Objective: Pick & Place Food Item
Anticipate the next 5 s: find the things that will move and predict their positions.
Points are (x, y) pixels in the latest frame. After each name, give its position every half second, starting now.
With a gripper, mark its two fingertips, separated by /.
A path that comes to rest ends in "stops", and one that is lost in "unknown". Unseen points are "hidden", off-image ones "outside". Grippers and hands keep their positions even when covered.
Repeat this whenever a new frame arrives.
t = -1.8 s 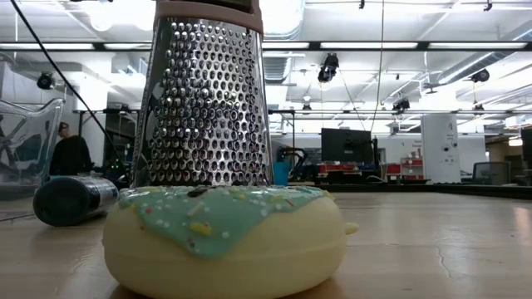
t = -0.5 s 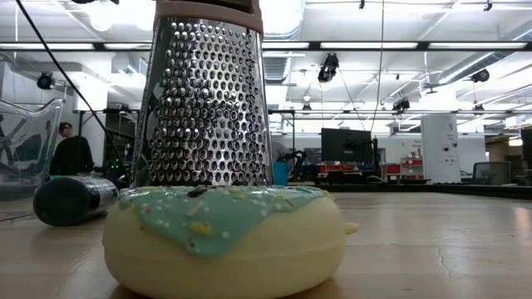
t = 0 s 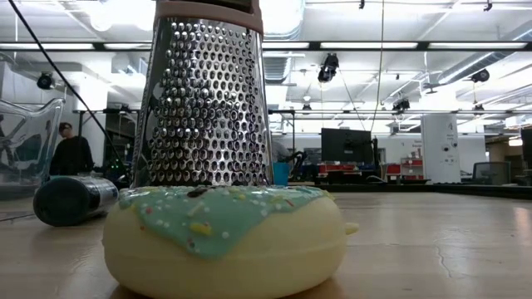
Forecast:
white-collared food coloring bottle: hidden hidden hidden hidden (102, 20) (54, 34) (25, 23) hidden hidden hidden hidden
robot's left gripper: outside outside outside outside outside (89, 28)/(70, 12) (39, 29)/(12, 4) outside outside outside outside
robot's right gripper: outside outside outside outside/(235, 0) (245, 9)/(249, 15) (262, 28)/(265, 34) (268, 36)/(271, 43) (275, 43)/(277, 49) (277, 44)/(279, 51) (280, 48)/(282, 54) (284, 49)/(286, 54)

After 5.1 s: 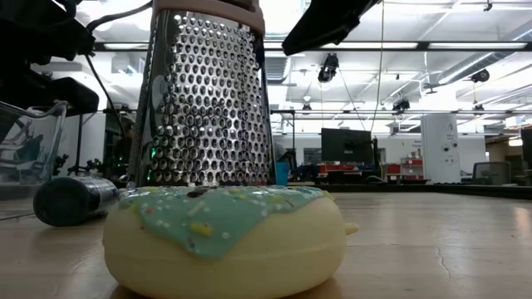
robot's left gripper: outside outside (35, 119)/outside (103, 47)/(61, 35) (93, 7)/outside (76, 15)/outside outside outside outside outside outside
robot's right gripper: (284, 48)/(286, 53) (285, 48)/(288, 51) (287, 44)/(290, 46) (294, 38)/(299, 37) (300, 31)/(304, 31) (312, 16)/(312, 20) outside/(319, 0) (296, 21)/(291, 53) (289, 44)/(285, 71) (271, 38)/(274, 96) (247, 105)/(268, 145)

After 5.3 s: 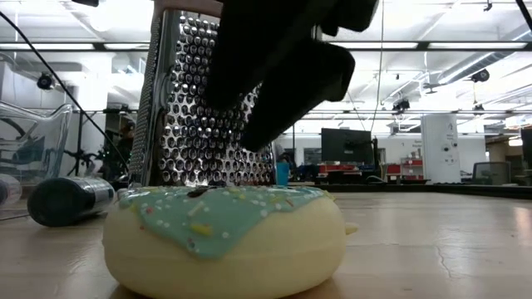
toy donut with green icing: (225, 243) (225, 243) (226, 241) (232, 235) (237, 229) (242, 223) (296, 178) (349, 133) (414, 106) (487, 94) (530, 86)
robot's right gripper: (222, 104)/(252, 145) (241, 149)/(269, 176) (246, 202)/(271, 209) (250, 216)/(270, 218) (264, 217)/(266, 217) (270, 219)/(270, 219) (304, 197)/(304, 197) (347, 131)/(348, 131) (418, 84)/(418, 84) (510, 58)/(509, 58) outside

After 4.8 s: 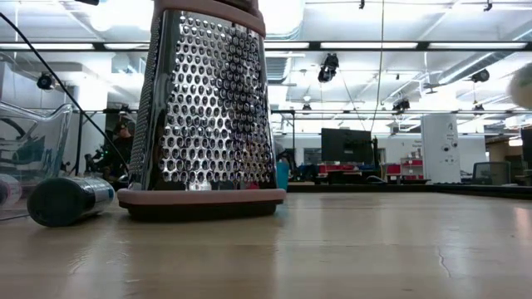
robot's left gripper: outside outside outside outside outside outside outside outside outside (90, 11)/outside (110, 85)/(36, 86)
robot's right gripper: outside outside outside outside outside outside outside outside outside (528, 9)/(509, 20) (530, 9)/(508, 20)

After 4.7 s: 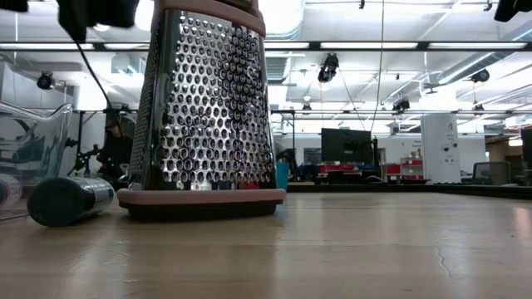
metal box grater: (204, 106) (216, 107) (227, 107) (237, 107) (239, 108) (239, 108) (239, 108) (247, 110) stops
dark food coloring bottle: (71, 201) (71, 201) (71, 201) (71, 201) (70, 201) (68, 201) (65, 201) (81, 198) (106, 168) (130, 132) (150, 103)
clear plastic bin: (20, 154) (14, 154) (8, 153) (4, 153) (8, 154) (8, 153) (8, 152) (0, 158) (3, 156) (5, 159) (7, 162)
robot's left gripper: (82, 33)/outside (111, 94)/(36, 95) (91, 139)/(18, 143) (85, 181)/(15, 187) (111, 178)/(49, 187) (100, 185)/(35, 192) (93, 191)/(24, 197) (107, 213)/(56, 222) (128, 184)/(103, 191) (148, 155)/(129, 164) (164, 107)/(148, 116)
robot's right gripper: (530, 9)/(509, 20) (530, 9)/(508, 20) outside/(509, 20) outside/(514, 20) outside/(516, 20) outside/(518, 19) outside/(523, 19) outside/(524, 18) outside stops

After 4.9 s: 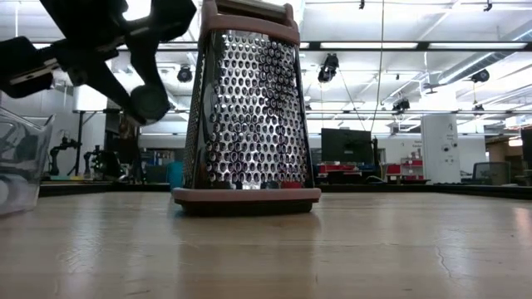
clear plastic bin: (7, 162) (7, 162) (7, 162) (7, 162) (7, 162) (13, 140) stops
robot's left gripper: (165, 113)/(149, 122) (128, 78)/(113, 84) outside outside outside outside outside outside outside outside outside

